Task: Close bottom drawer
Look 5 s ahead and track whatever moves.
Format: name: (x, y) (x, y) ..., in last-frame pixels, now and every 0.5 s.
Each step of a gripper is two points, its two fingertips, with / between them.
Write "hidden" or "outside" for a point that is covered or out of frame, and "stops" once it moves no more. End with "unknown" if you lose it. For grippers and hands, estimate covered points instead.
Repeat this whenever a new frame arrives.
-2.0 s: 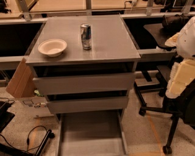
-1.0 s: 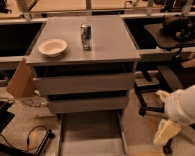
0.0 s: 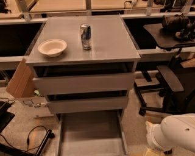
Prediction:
grey bottom drawer: (92, 135) (92, 135) (92, 135) (92, 135) (92, 135) (92, 135) (92, 135) (92, 135) (92, 133) (91, 129) (90, 123)
white gripper with yellow fingers: (147, 123)/(145, 155) (143, 128)/(139, 155) (135, 140)/(131, 155) (127, 150)/(124, 155) (123, 154)/(121, 155) (121, 155)/(119, 155) (115, 155)/(114, 155) (109, 155)/(108, 155) (107, 155)/(105, 155) (103, 155)/(102, 155) (98, 148)/(97, 150)

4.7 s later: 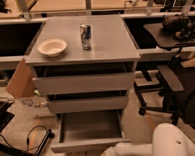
grey bottom drawer: (90, 126) (90, 122) (90, 118) (90, 118) (90, 117) (90, 117) (90, 117) (90, 116) (89, 114) (89, 112) (89, 112)
white gripper with yellow fingers: (102, 155)/(101, 155) (97, 147)/(97, 149) (96, 144)/(96, 146) (96, 139)/(96, 141) (97, 137)/(97, 139) (98, 136)/(97, 138) (97, 136)/(97, 138) (98, 135)/(96, 142) (100, 131)/(95, 147) (101, 129)/(95, 147) (100, 130)/(96, 140)

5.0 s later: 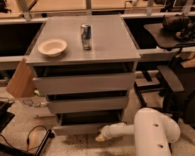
grey bottom drawer: (89, 112) (89, 112) (89, 111) (89, 110) (89, 108) (89, 107) stops
white gripper with yellow fingers: (100, 130)/(96, 140) (101, 129)/(100, 131) (102, 127)/(101, 129) (102, 126)/(102, 128) (104, 124)/(101, 130) (105, 121)/(100, 134) (107, 119)/(99, 137) (107, 122)/(100, 138) (108, 130)/(104, 138) (110, 136)/(109, 138) (115, 137)/(114, 139)

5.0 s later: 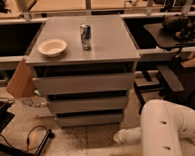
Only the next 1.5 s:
white gripper with yellow fingers: (115, 137)/(114, 139) (119, 132)/(119, 134) (126, 126)/(125, 129) (131, 122)/(130, 124)

